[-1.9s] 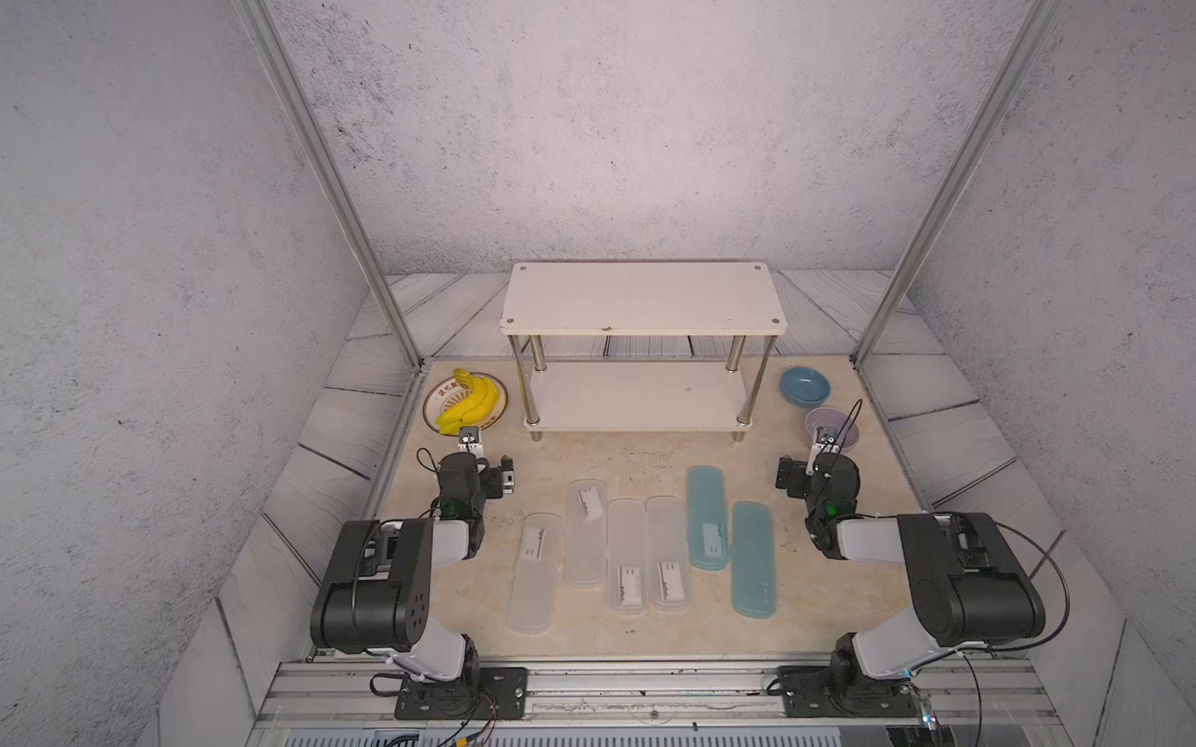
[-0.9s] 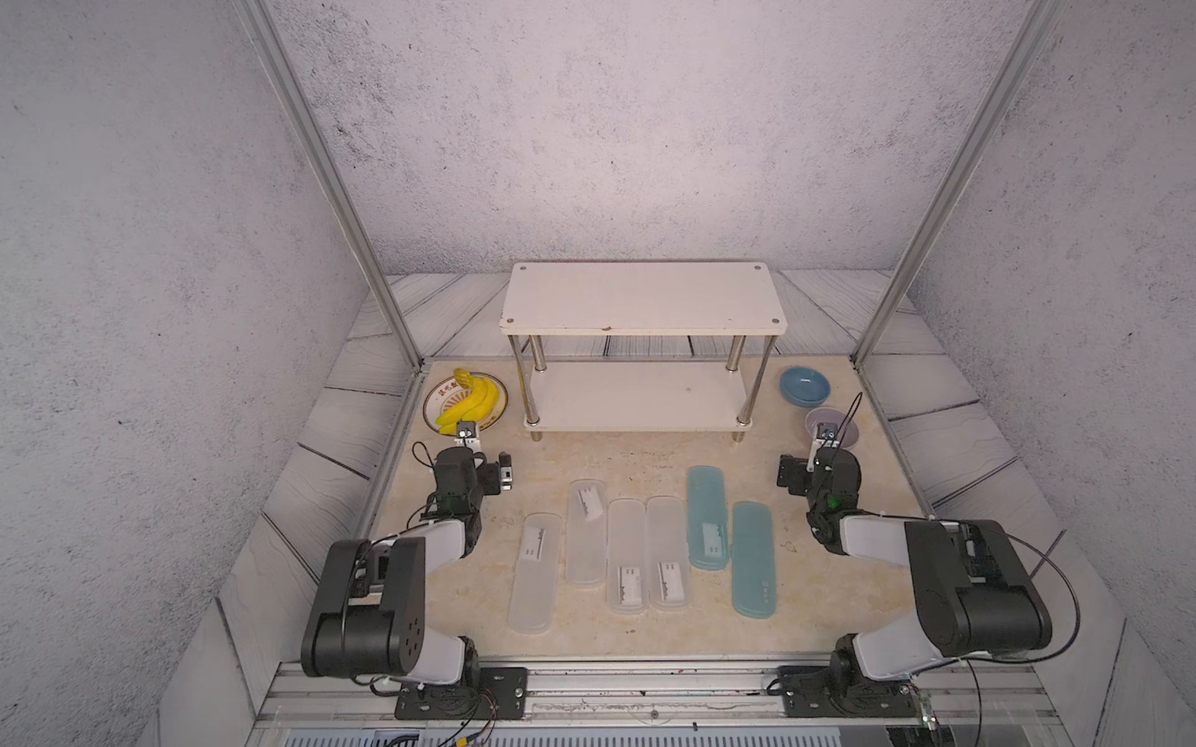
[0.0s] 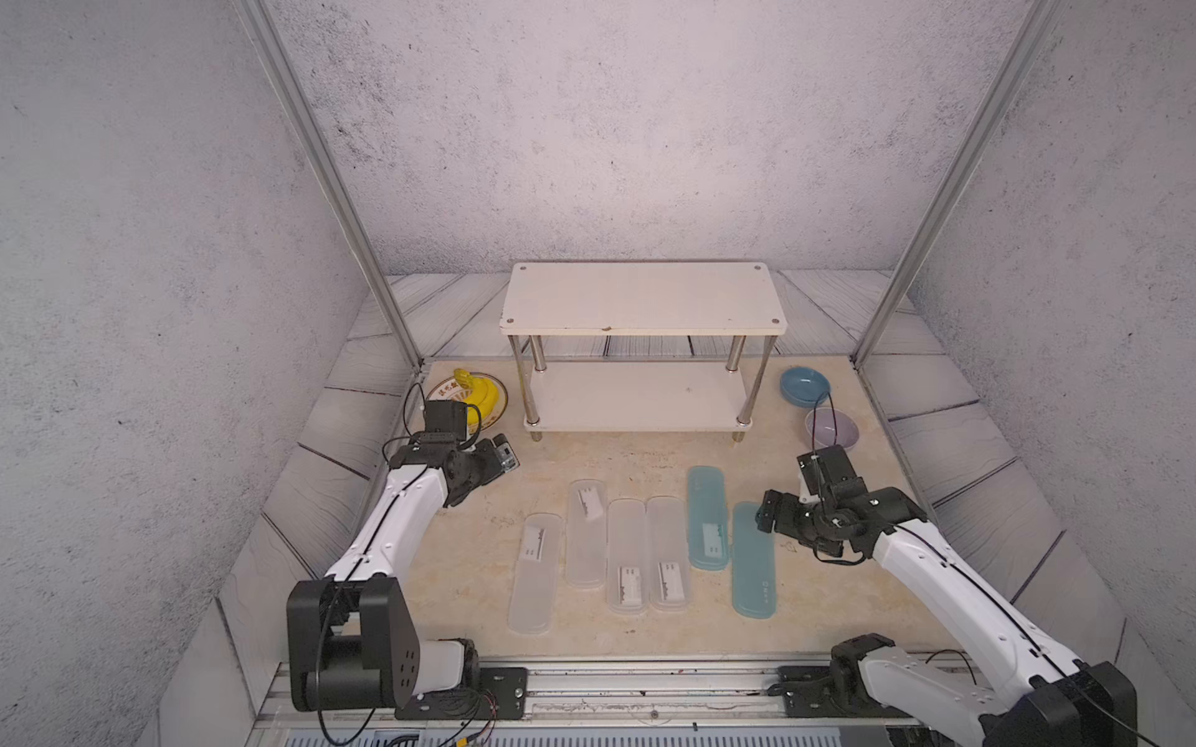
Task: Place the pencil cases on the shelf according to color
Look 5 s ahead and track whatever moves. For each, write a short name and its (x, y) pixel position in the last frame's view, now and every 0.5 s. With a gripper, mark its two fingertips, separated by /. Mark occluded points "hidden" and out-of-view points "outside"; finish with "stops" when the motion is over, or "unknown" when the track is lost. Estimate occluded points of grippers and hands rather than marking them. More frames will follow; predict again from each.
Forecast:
plain teal pencil case: (753, 558) (753, 558) (754, 559) (755, 560) (755, 560) (758, 559) (759, 503) (753, 424) (769, 319) (759, 261) (749, 252)
robot's left gripper: (477, 483)/(516, 457) (494, 480)/(530, 456) (500, 477)/(534, 454) (505, 477)/(540, 454) (508, 476)/(542, 454) (506, 474)/(541, 452) (512, 468)/(553, 454) (533, 443)/(576, 441) (541, 391)/(585, 387) (541, 381)/(586, 380) (538, 382)/(584, 382)
robot's right gripper: (758, 517)/(805, 535) (738, 578)/(786, 592) (736, 588)/(786, 599) (734, 588)/(784, 599) (735, 593)/(781, 605) (739, 595)/(782, 604) (744, 551)/(788, 557) (738, 478)/(782, 474) (747, 369)/(793, 367) (737, 305)/(780, 304) (724, 300)/(765, 301)

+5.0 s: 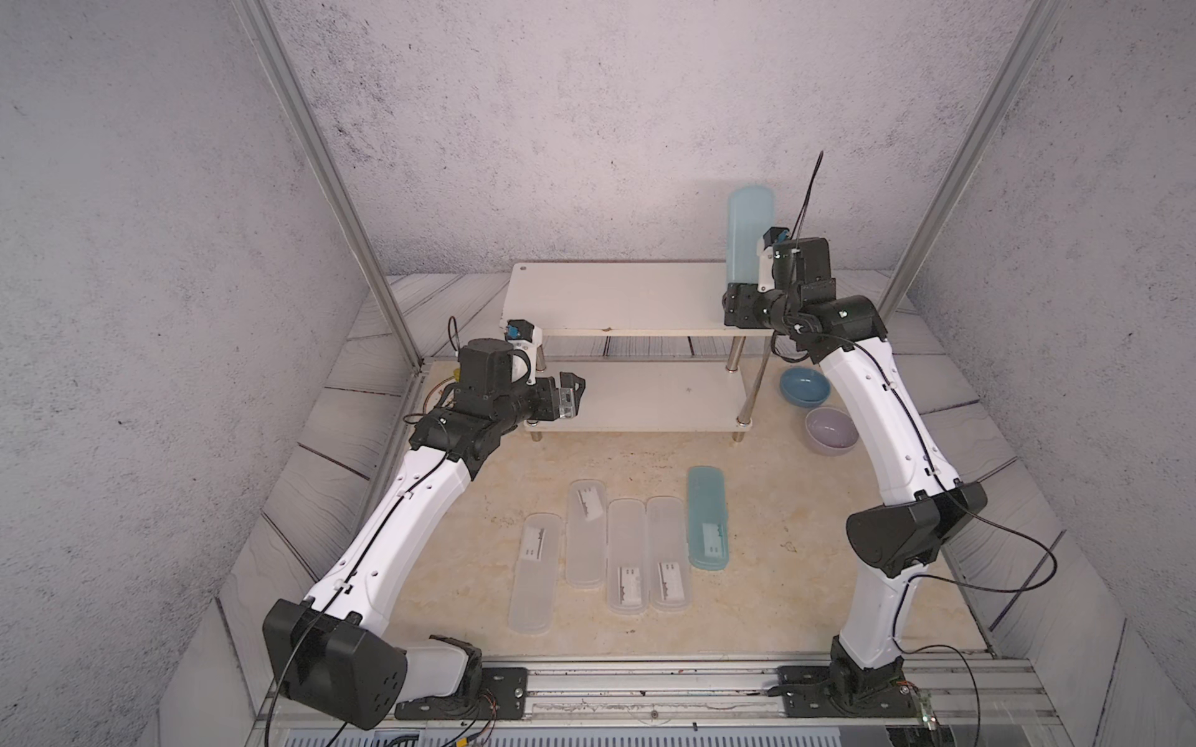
plain teal pencil case: (749, 252) (753, 254) (744, 279) (736, 299) stops
robot's left gripper: (538, 382)/(584, 382) (538, 381)/(584, 382) (539, 380)/(584, 381) (538, 381)/(584, 382) (525, 384)/(572, 383) (514, 411)/(560, 408) (517, 451)/(561, 442) (519, 462)/(560, 449) stops
robot's right gripper: (724, 300)/(765, 301) (725, 304)/(765, 306) (722, 308)/(766, 312) (721, 314)/(766, 317) (735, 288)/(785, 291) (770, 349)/(822, 351) (763, 446)/(808, 452) (727, 530)/(767, 538) (696, 537)/(735, 542) (688, 533)/(728, 535) (712, 542)/(756, 542)

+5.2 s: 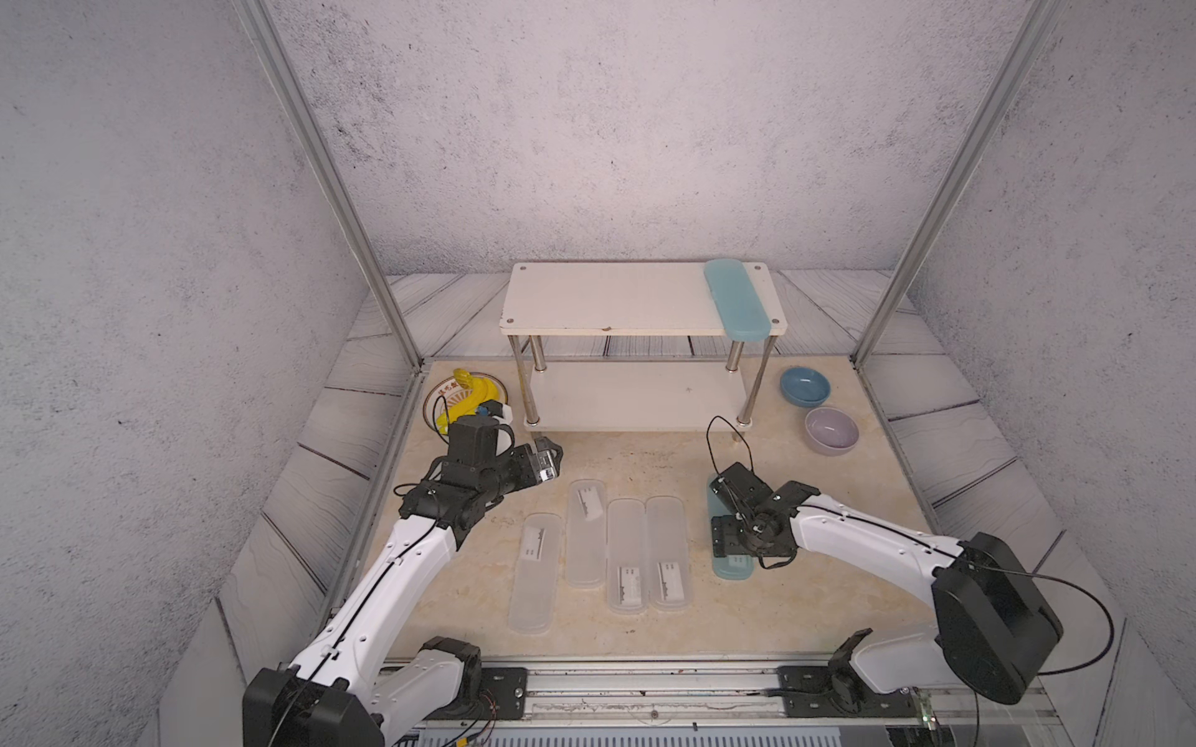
teal pencil case with label: (729, 527) (729, 527) (728, 527) (728, 527) (731, 523) (731, 497) (713, 460) (721, 356) (703, 275) (684, 266) (686, 275)
robot's left gripper: (521, 464)/(562, 450) (521, 464)/(562, 450) (520, 465)/(561, 452) (520, 466)/(561, 453) (516, 464)/(559, 452) (512, 451)/(556, 439) (511, 431)/(555, 419) (513, 379)/(557, 369) (520, 354)/(567, 351) (525, 365)/(570, 364) (533, 370)/(576, 367)
robot's right gripper: (720, 543)/(765, 544) (714, 555)/(757, 558) (710, 560)/(754, 563) (709, 563)/(752, 564) (719, 561)/(759, 563) (718, 543)/(758, 540) (706, 512)/(743, 500) (701, 422)/(744, 410) (682, 324)/(724, 321) (660, 318)/(701, 316) (666, 320)/(710, 317)

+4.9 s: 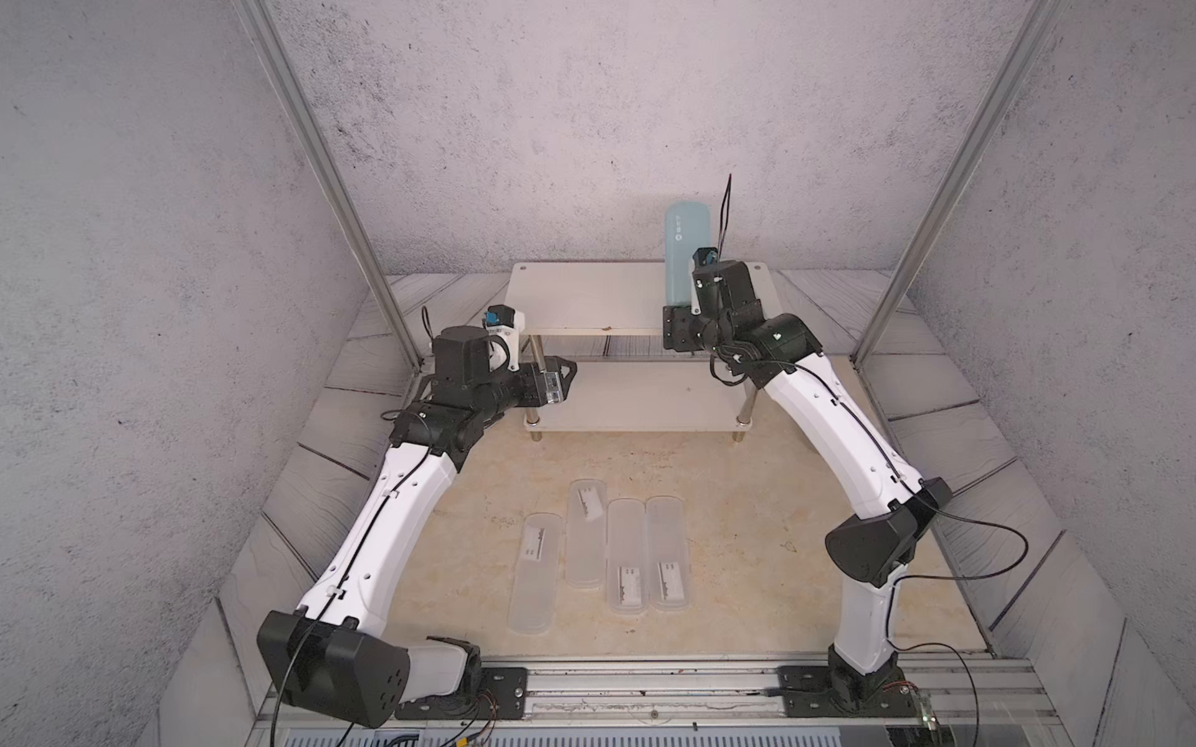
teal pencil case with label: (688, 269) (678, 301) stops
robot's left gripper: (532, 369)/(575, 366) (535, 374)/(577, 369) (533, 376)/(574, 371) (528, 404)/(566, 392) (522, 460)/(560, 445) (524, 485)/(561, 464) stops
robot's right gripper: (666, 319)/(707, 316) (666, 317)/(711, 314) (658, 302)/(706, 300) (725, 334)/(778, 330) (715, 484)/(758, 483) (668, 565)/(709, 560) (647, 573)/(688, 563) (673, 569)/(717, 558) (667, 566)/(708, 556) (650, 569)/(690, 557) (658, 570)/(700, 558)

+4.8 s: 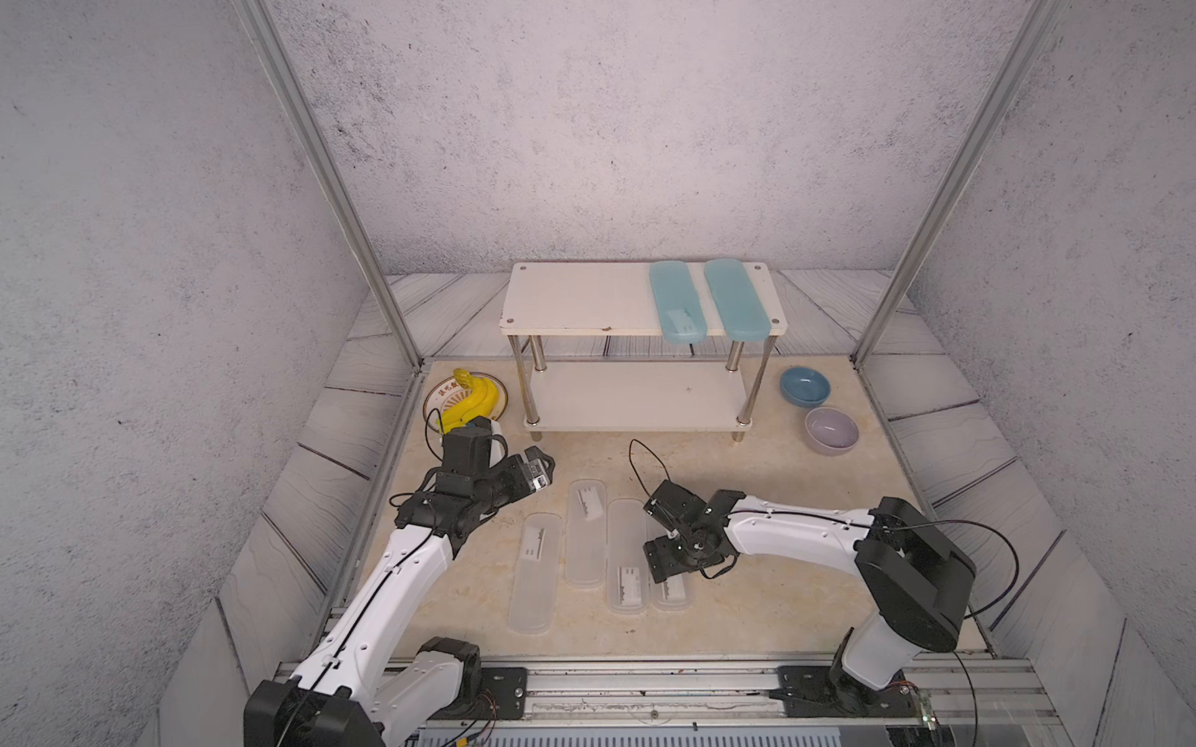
clear pencil case with label: (669, 551) (689, 548) (700, 547) (697, 547) (691, 547) (692, 544) (693, 518) (683, 473) (663, 411) (640, 349) (634, 298)
robot's left gripper: (515, 482)/(553, 462) (516, 482)/(554, 462) (516, 482)/(554, 462) (516, 483)/(555, 463) (515, 484)/(554, 464) (515, 484)/(554, 465) (512, 482)/(551, 463) (504, 427)/(546, 411) (498, 404)/(543, 392) (501, 403)/(545, 391) (515, 416)/(555, 403)
robot's right gripper: (652, 570)/(692, 558) (683, 568)/(727, 558) (699, 576)/(744, 569) (685, 590)/(730, 581) (692, 591)/(737, 580) (686, 591)/(729, 582) (697, 583)/(735, 574) (673, 520)/(713, 510) (656, 465)/(697, 451) (633, 378)/(677, 367) (618, 313)/(660, 307)

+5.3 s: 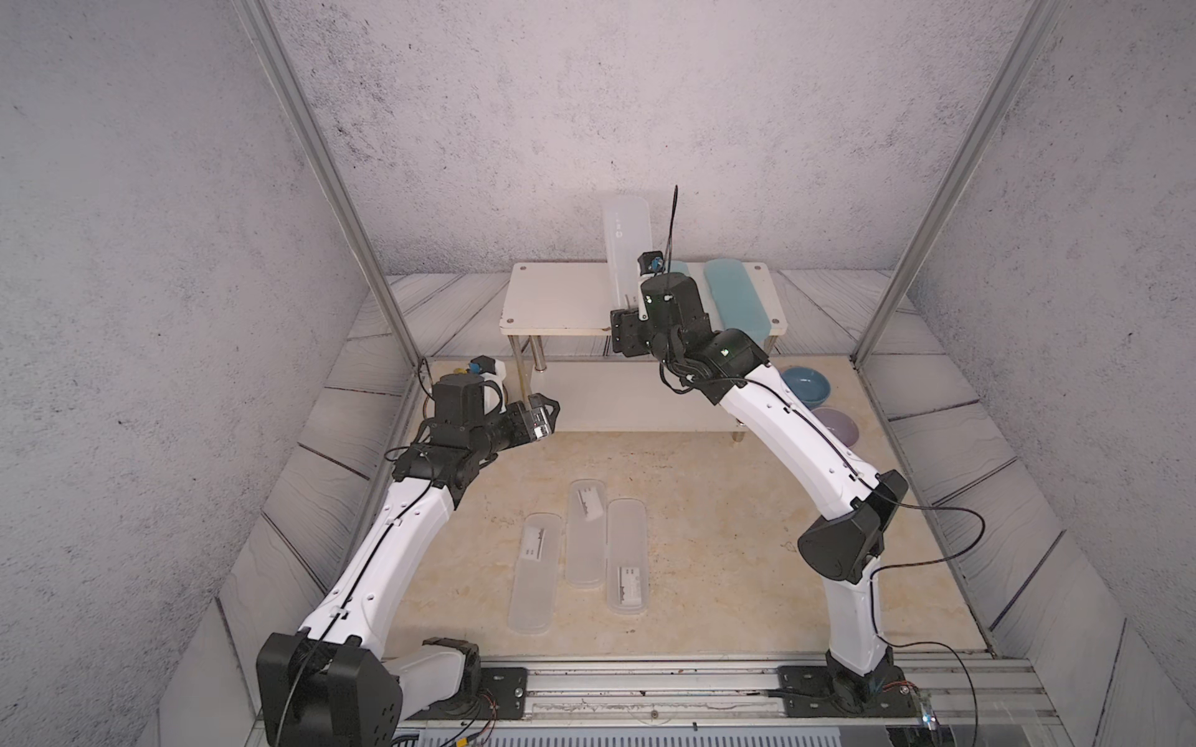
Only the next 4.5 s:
clear pencil case with label: (630, 267) (628, 285) (624, 301) stops
robot's left gripper: (519, 418)/(558, 405) (521, 419)/(559, 405) (522, 419)/(560, 406) (519, 422)/(559, 408) (515, 445)/(555, 430) (502, 480)/(544, 464) (498, 467)/(540, 449) (501, 468)/(541, 449) (504, 458)/(545, 440) (513, 454)/(551, 435)
robot's right gripper: (613, 318)/(654, 312) (611, 316)/(656, 312) (603, 315)/(649, 314) (619, 287)/(667, 289) (643, 342)/(690, 337) (648, 504)/(689, 496) (628, 559)/(668, 549) (612, 571)/(652, 560) (631, 424)/(675, 413) (613, 325)/(659, 313)

